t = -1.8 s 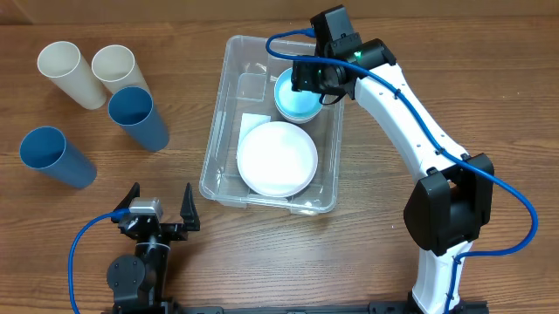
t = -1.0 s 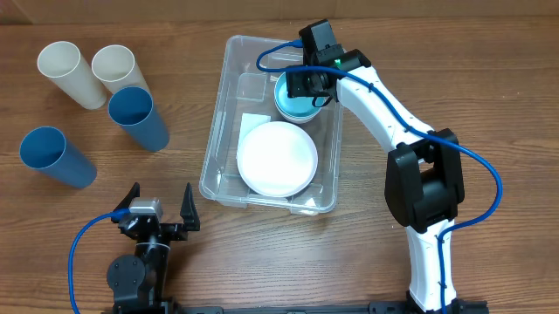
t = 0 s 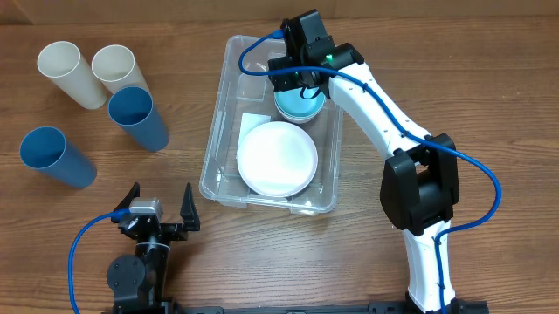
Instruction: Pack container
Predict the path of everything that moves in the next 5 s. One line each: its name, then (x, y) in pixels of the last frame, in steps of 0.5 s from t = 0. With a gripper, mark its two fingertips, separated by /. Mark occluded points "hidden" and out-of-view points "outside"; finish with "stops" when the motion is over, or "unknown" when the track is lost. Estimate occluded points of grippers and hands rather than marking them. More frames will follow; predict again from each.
robot's left gripper: (140, 185)/(187, 184) (140, 185)/(187, 184) (140, 185)/(187, 184) (140, 185)/(187, 184) (140, 185)/(187, 184) (140, 185)/(187, 184) (140, 184)/(187, 183) (133, 188)/(177, 180) (104, 122)/(157, 110) (123, 103)/(170, 99) (142, 117)/(169, 114)
robot's right gripper: (271, 77)/(295, 72) (270, 74)/(293, 68) (271, 82)/(293, 76) (272, 75)/(299, 68) (381, 16)/(425, 34) (471, 24)/(506, 58) (470, 24)/(506, 58) (490, 26)/(522, 63) (511, 30)/(541, 69) stops

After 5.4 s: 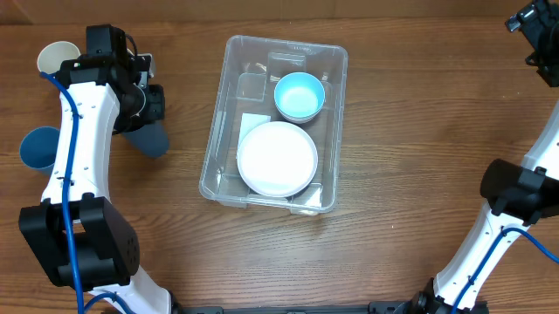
dark blue cup: (140, 124) (141, 103) hidden hidden hidden (254, 69) hidden hidden (253, 59) stops
robot's left gripper: (155, 115)/(156, 115) (153, 93)/(153, 93) (202, 37)/(202, 37) (254, 47)/(254, 47) (263, 64)/(263, 64) (272, 80)/(272, 81) (267, 65)/(267, 65) (267, 67)/(267, 67) (266, 68)/(271, 71) (256, 41)/(281, 55) (238, 56)/(268, 70)

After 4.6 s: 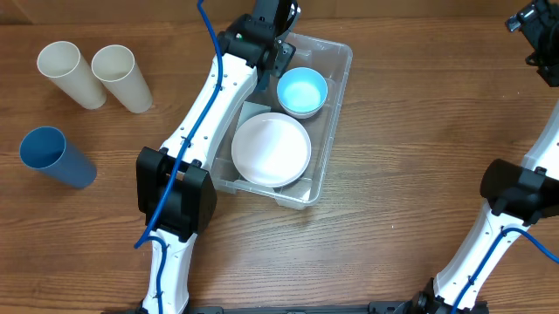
robot's left gripper: (253, 42)/(279, 55) (235, 74)/(265, 87) (236, 128)/(261, 138) (304, 135)/(328, 155) (307, 117)/(333, 139) (313, 109)/(341, 133) (319, 102)/(349, 127) (299, 71)/(333, 94) (144, 63)/(184, 60) (43, 107)/(109, 89) (26, 144)/(75, 120)

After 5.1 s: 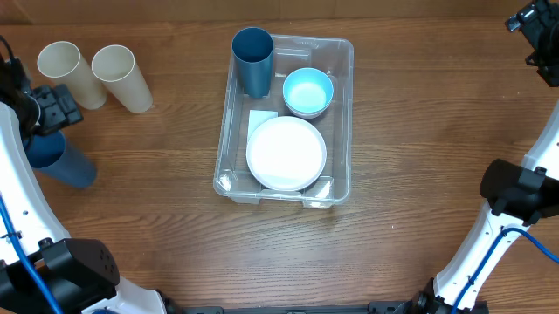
dark blue cup: (58, 157) (58, 157) (69, 141) (104, 92) (139, 43) (212, 18) (251, 20) (252, 39) (252, 49) stops
robot's left gripper: (26, 140)/(76, 117) (48, 144)/(91, 125) (72, 144)/(87, 138) (87, 143)/(87, 143) (138, 77)/(138, 77) (231, 30)/(231, 30) (251, 34)/(251, 34) (253, 47)/(253, 47) (243, 34)/(274, 44) (225, 38)/(262, 47) (110, 44)/(154, 41)

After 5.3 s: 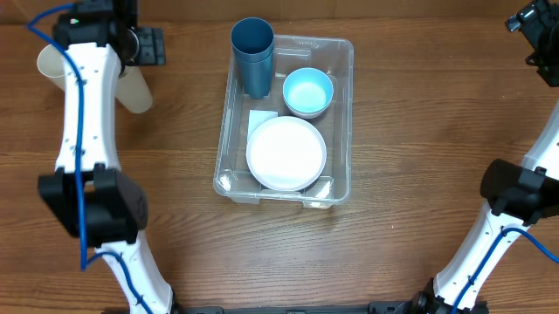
cream cup: (121, 78) (133, 66) (142, 56) (258, 72) (259, 93) stops
cream cup: (71, 75) (71, 75) (71, 75) (71, 75) (71, 75) (71, 75) (71, 75) (71, 75) (71, 75) (73, 78) (182, 9)
robot's left gripper: (121, 56)/(160, 53) (151, 80)/(151, 80) (194, 50)/(195, 50) (271, 81)/(271, 81) (272, 96)/(272, 96) (250, 88)/(278, 103) (239, 57)/(273, 73) (61, 29)/(112, 24) (69, 71)/(103, 60) (100, 76)/(100, 76) (186, 28)/(186, 28)

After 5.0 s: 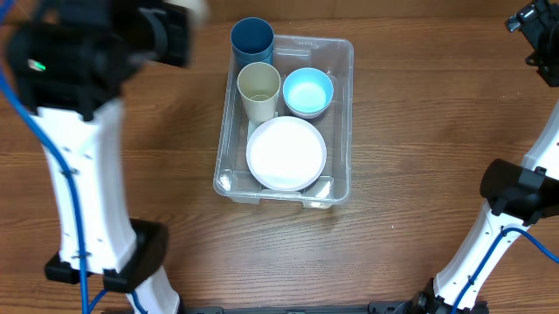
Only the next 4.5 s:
cream cup: (182, 9) hidden (257, 83) stops
robot's left gripper: (186, 28)/(186, 28) (270, 75)/(270, 75) (253, 71)/(276, 84) (228, 58)/(274, 82) (214, 60)/(274, 83) (98, 89)/(182, 110) (130, 129)/(194, 145) (144, 177)/(194, 183) (150, 185)/(196, 189) (150, 185)/(196, 189)

